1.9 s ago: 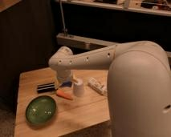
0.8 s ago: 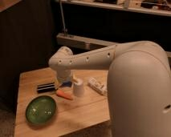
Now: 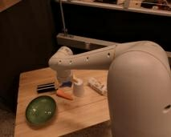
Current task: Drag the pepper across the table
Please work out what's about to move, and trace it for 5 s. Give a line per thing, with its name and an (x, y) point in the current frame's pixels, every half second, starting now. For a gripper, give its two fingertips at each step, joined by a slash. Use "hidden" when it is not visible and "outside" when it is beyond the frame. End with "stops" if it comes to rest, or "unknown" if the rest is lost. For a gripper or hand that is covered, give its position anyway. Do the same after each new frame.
robot's right gripper: (57, 88)/(75, 82) (56, 85)/(74, 78) (51, 81)/(69, 74) (51, 84)/(66, 74) (52, 89)/(66, 78) (51, 95)/(64, 84) (53, 98)/(66, 86) (55, 98)/(67, 87) (57, 97)/(66, 89) (56, 98)/(65, 90) (56, 98)/(65, 90)

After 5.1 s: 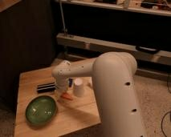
orange pepper: (64, 95) (64, 95) (64, 95) (65, 96) (66, 98) (67, 99) (71, 102) (75, 104) (78, 106) (81, 108) (83, 110)
robot's right gripper: (56, 98)/(65, 90) (55, 98)/(64, 90) (56, 98)/(64, 90) (59, 95)/(61, 93) (60, 94)/(61, 93) (63, 95)/(64, 94) (66, 97)/(67, 96) (70, 98)/(71, 98) (74, 100)/(75, 99) (78, 102)/(78, 101) (79, 103)/(80, 103)

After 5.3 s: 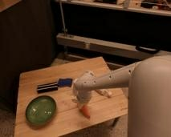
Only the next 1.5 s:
orange pepper: (85, 111) (88, 112) (91, 113) (94, 114)
robot's right gripper: (81, 104)/(82, 104) (85, 105)/(86, 105) (88, 106)/(88, 105) (91, 106)/(92, 106)

